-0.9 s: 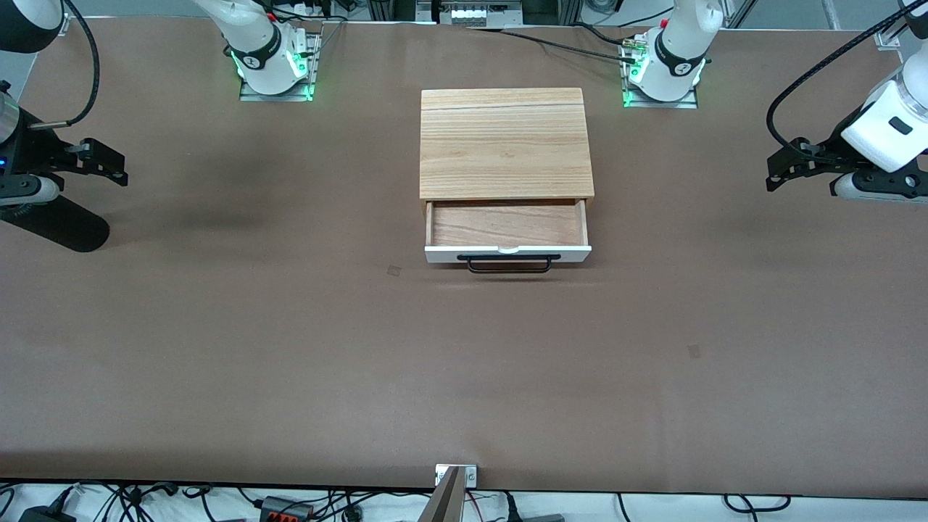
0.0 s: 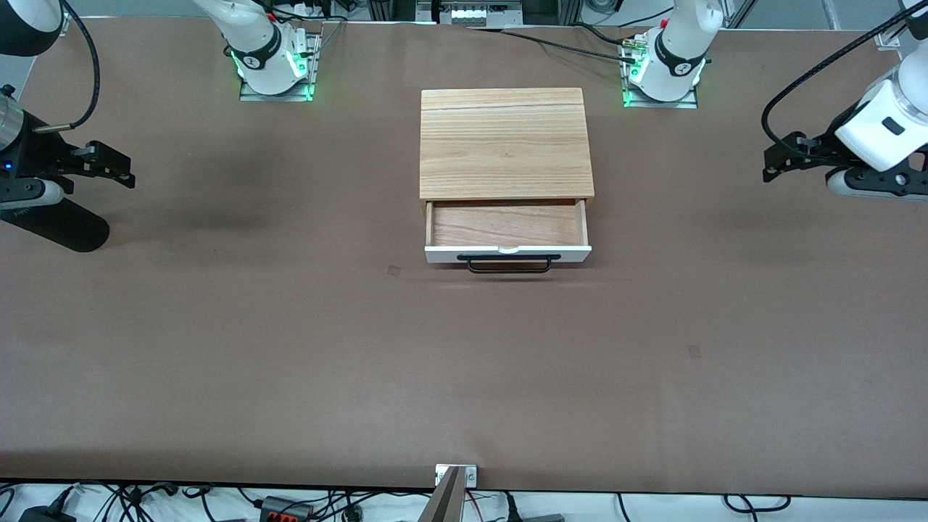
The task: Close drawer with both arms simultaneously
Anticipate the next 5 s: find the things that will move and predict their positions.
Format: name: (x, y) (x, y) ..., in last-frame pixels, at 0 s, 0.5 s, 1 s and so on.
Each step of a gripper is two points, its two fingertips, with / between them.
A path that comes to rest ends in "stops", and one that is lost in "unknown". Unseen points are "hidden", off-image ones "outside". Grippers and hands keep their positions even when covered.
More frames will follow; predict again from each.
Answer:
white-front wooden drawer: (508, 212) (508, 212) (508, 212) (508, 212) (508, 212) (508, 209) (508, 195) (508, 177) (508, 165) stops
robot's left gripper: (765, 177)/(823, 181) (700, 206)/(750, 215) (604, 265)/(642, 273) (538, 287)/(572, 291) (530, 267)/(563, 271) (535, 254)/(567, 259) (531, 241)/(563, 246) (527, 228)/(559, 234) (525, 208)/(557, 214) (527, 206)/(559, 213) (601, 217)/(642, 231)
robot's right gripper: (76, 189)/(131, 184) (105, 206)/(158, 198) (215, 266)/(257, 254) (322, 294)/(357, 281) (389, 293)/(422, 283) (413, 280)/(445, 271) (415, 255)/(445, 244) (416, 238)/(446, 227) (418, 226)/(447, 212) (418, 230)/(447, 215) (391, 258)/(421, 244)

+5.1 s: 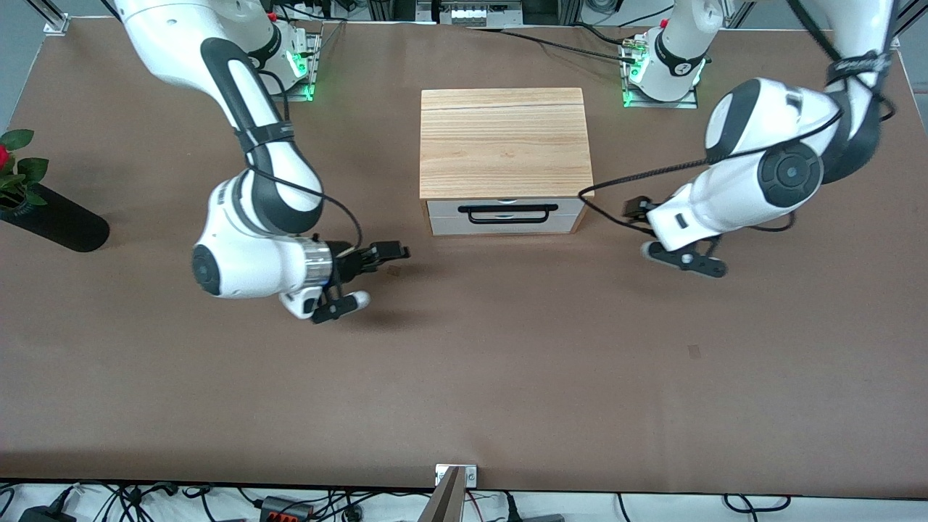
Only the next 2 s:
robot's left gripper: (630, 219)/(674, 233) (734, 193)/(788, 199) (796, 178)/(860, 180) (806, 180)/(868, 181) (807, 179)/(869, 180)
robot's right gripper: (377, 266)/(407, 253) (277, 279)/(314, 268) (146, 263)/(192, 259) (39, 224)/(95, 222) (61, 195)/(118, 188)

